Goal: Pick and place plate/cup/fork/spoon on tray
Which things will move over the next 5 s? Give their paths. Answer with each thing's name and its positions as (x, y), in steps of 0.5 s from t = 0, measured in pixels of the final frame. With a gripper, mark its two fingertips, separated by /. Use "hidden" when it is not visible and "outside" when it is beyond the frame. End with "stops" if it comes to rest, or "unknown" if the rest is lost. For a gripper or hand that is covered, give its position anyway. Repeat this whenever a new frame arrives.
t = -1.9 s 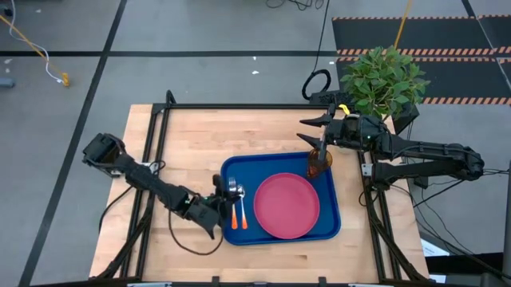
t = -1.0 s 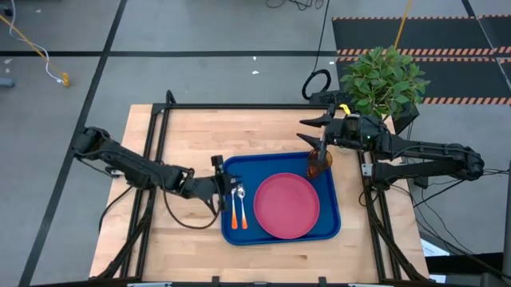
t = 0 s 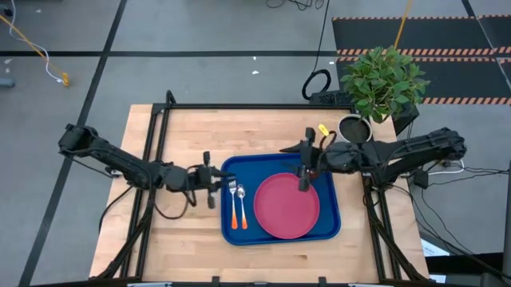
robot's left gripper: (236, 176)/(236, 179) (221, 182)/(220, 186) (218, 188)/(218, 192) (217, 188)/(217, 192) (215, 188)/(215, 191) (212, 188)/(212, 191) (207, 191)/(208, 194) (210, 187)/(211, 190) (213, 188)/(213, 191) (211, 187)/(212, 190) (213, 191)/(213, 191)
robot's right gripper: (278, 162)/(280, 151) (310, 169)/(314, 160) (325, 180)/(329, 172) (337, 189)/(339, 185) (346, 197)/(346, 197) (355, 199)/(355, 199) (355, 202)/(355, 202) (355, 202)/(355, 202) (355, 206)/(355, 206) (348, 213)/(348, 213) (347, 213)/(347, 213)

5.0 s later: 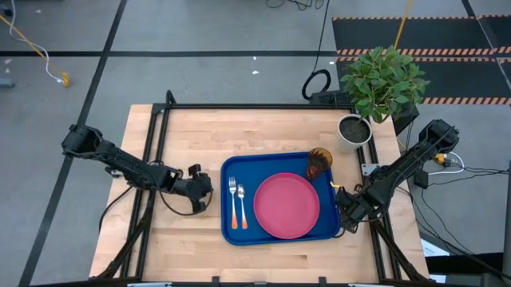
blue tray: (280, 198) (280, 198) (280, 198) (275, 197) (272, 196) (268, 195) stops
pink plate: (287, 206) (287, 206) (287, 206) (282, 205) (279, 204) (276, 204) stops
amber translucent cup: (319, 163) (319, 163) (319, 163) (314, 162) (313, 163) (311, 163) stops
fork with orange handle: (233, 203) (233, 203) (233, 203) (229, 201) (227, 198) (224, 196) stops
spoon with orange handle: (243, 206) (243, 206) (243, 206) (238, 205) (235, 202) (232, 200) stops
robot's left gripper: (213, 191)/(213, 191) (214, 190)/(214, 190) (214, 188)/(214, 188) (213, 188)/(213, 188) (213, 185)/(213, 185) (213, 185)/(213, 185) (211, 185)/(211, 185) (212, 185)/(212, 185) (209, 185)/(209, 186) (203, 183)/(203, 185) (200, 177)/(200, 178)
robot's right gripper: (347, 213)/(347, 213) (346, 212)/(346, 212) (341, 211)/(341, 211) (334, 210)/(334, 210) (329, 214)/(329, 214) (327, 212)/(327, 212) (323, 211)/(323, 211) (324, 210)/(324, 210) (325, 210)/(325, 210) (329, 210)/(329, 210) (340, 206)/(340, 206)

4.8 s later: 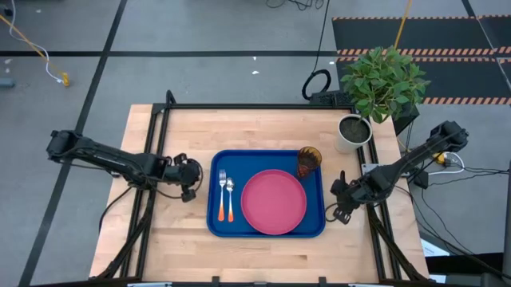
robot's left gripper: (199, 179)/(200, 181) (203, 172)/(203, 172) (219, 153)/(219, 154) (220, 148)/(220, 149) (219, 141)/(220, 142) (220, 142)/(220, 142) (220, 143)/(220, 144) (211, 146)/(211, 147) (205, 154)/(205, 155) stops
robot's right gripper: (338, 209)/(338, 209) (344, 202)/(344, 202) (329, 190)/(329, 190) (329, 174)/(329, 174) (330, 162)/(330, 162) (330, 163)/(330, 163) (329, 164)/(329, 164) (340, 160)/(340, 160) (332, 167)/(332, 167) (328, 173)/(328, 173) (327, 175)/(327, 175)

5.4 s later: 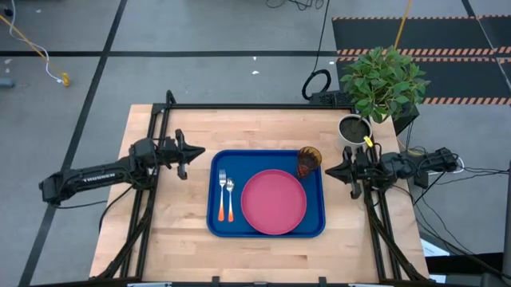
robot's left gripper: (205, 150)/(205, 151) (206, 152)/(206, 153) (206, 152)/(206, 153) (206, 150)/(206, 151) (205, 147)/(205, 148) (206, 149)/(206, 149) (205, 151)/(205, 152) (199, 151)/(199, 151) (200, 165)/(200, 165) (200, 170)/(200, 170) (201, 164)/(201, 165)
robot's right gripper: (326, 172)/(326, 172) (322, 178)/(322, 178) (321, 184)/(321, 184) (320, 180)/(320, 180) stops

